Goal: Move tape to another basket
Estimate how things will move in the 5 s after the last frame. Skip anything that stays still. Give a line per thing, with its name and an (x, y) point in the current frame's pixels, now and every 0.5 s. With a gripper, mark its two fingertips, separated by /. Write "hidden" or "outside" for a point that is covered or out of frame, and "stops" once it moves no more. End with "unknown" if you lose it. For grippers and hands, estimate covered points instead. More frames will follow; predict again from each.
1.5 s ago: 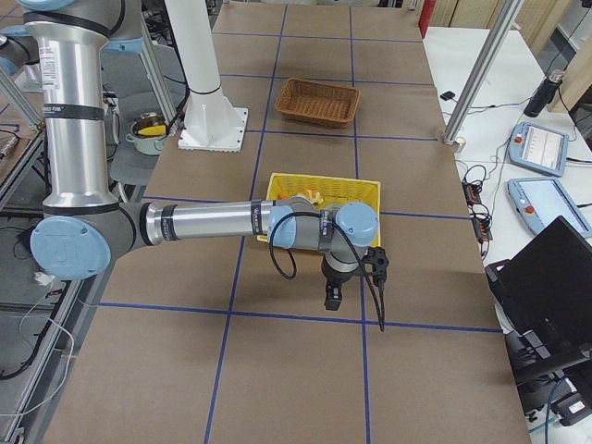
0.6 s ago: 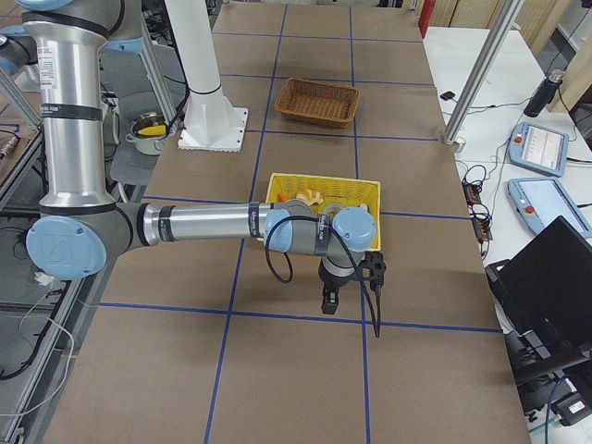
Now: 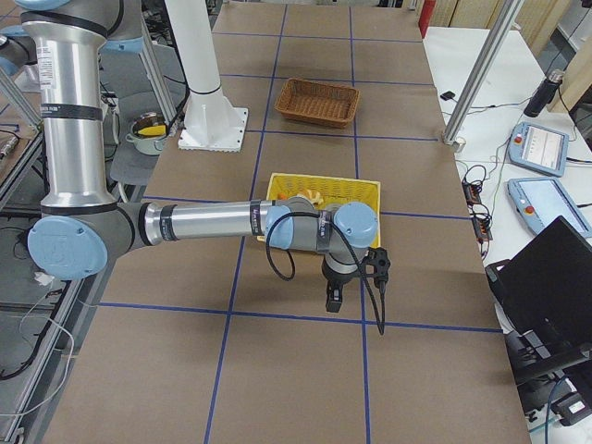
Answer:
robot's right gripper: (331, 272)/(331, 305) (336, 267)/(336, 299) (355, 243)/(359, 274) (352, 227)/(361, 257) (348, 202)/(362, 226) (342, 209)/(357, 231) (342, 206)/(355, 227) (337, 212)/(350, 232) (336, 218)/(346, 234) (342, 221)/(344, 225) (355, 204)/(358, 209)

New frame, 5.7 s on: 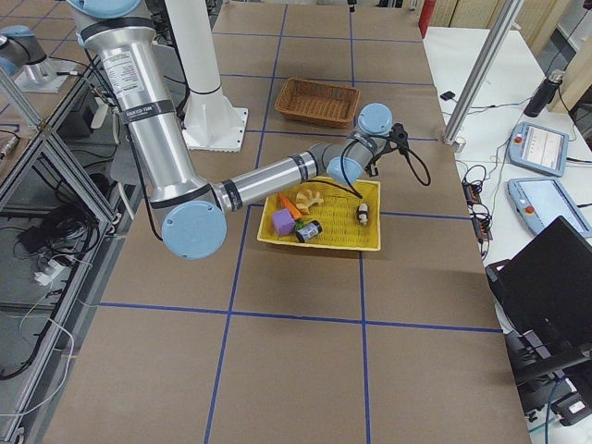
yellow tape roll: hidden hidden hidden (338, 78) (326, 65) (317, 57) (311, 55) (305, 53) (303, 54) stops
robot's left gripper: (351, 8)/(349, 15) (350, 27)/(351, 28) (346, 37)/(350, 30) (339, 41)/(347, 28) (323, 49)/(328, 30) (317, 46)/(323, 23) (313, 49)/(320, 26) (308, 53)/(316, 29) (307, 54)/(314, 30) (306, 55)/(313, 35) (307, 54)/(312, 40)
robot's right gripper: (364, 162)/(366, 168) (357, 144)/(358, 150) (347, 117)/(347, 123) (337, 90)/(337, 96) (324, 76)/(324, 81) (314, 68)/(314, 74) (308, 65)/(308, 71) (304, 65)/(304, 71) (301, 66)/(301, 72) stops

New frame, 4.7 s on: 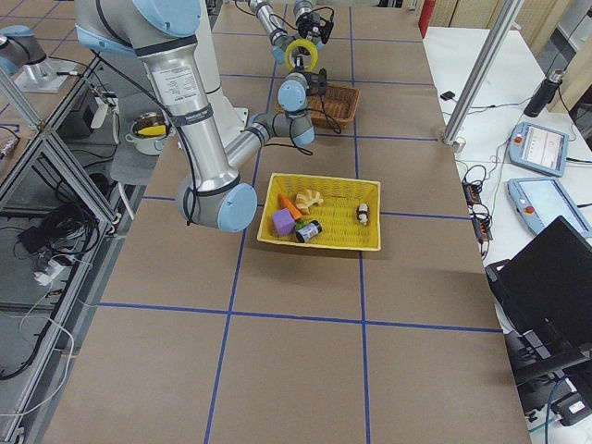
yellow tape roll: (301, 55) (301, 55) (302, 54) (302, 54) (302, 55) (303, 56) (308, 59) (315, 63) (322, 66) (328, 67) (332, 72)
robot's left gripper: (306, 55)/(312, 38) (307, 55)/(312, 40) (307, 54)/(311, 42) (307, 53)/(311, 43) (308, 50)/(310, 44) (307, 50)/(309, 45) (306, 53)/(307, 47) (314, 53)/(316, 48) (324, 63)/(324, 60) (331, 65)/(331, 63) (333, 71)/(333, 71)
robot's right gripper: (300, 67)/(300, 73) (300, 68)/(301, 73) (302, 66)/(302, 72) (300, 66)/(300, 71) (300, 64)/(299, 77) (301, 58)/(298, 82) (307, 70)/(305, 95) (328, 91)/(327, 117) (359, 126)/(364, 153) (382, 152)/(391, 179) (390, 173)/(403, 197)

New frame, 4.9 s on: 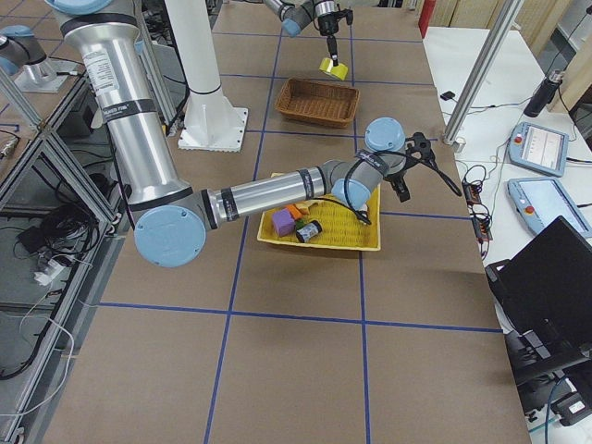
yellow tape roll: (333, 68) (328, 83) (319, 94) (315, 101) stops
robot's left gripper: (333, 69)/(333, 67) (328, 85)/(328, 85) (317, 99)/(316, 100) (312, 90)/(310, 95) (314, 57)/(308, 68) (328, 27)/(324, 39) outside/(334, 10) outside outside stops
robot's right gripper: (388, 168)/(401, 193) (387, 186)/(403, 207) (372, 198)/(386, 220) (362, 198)/(375, 221) (356, 204)/(367, 228) (344, 223)/(353, 250) (346, 234)/(353, 262) (344, 257)/(350, 286) (338, 263)/(342, 295) stops

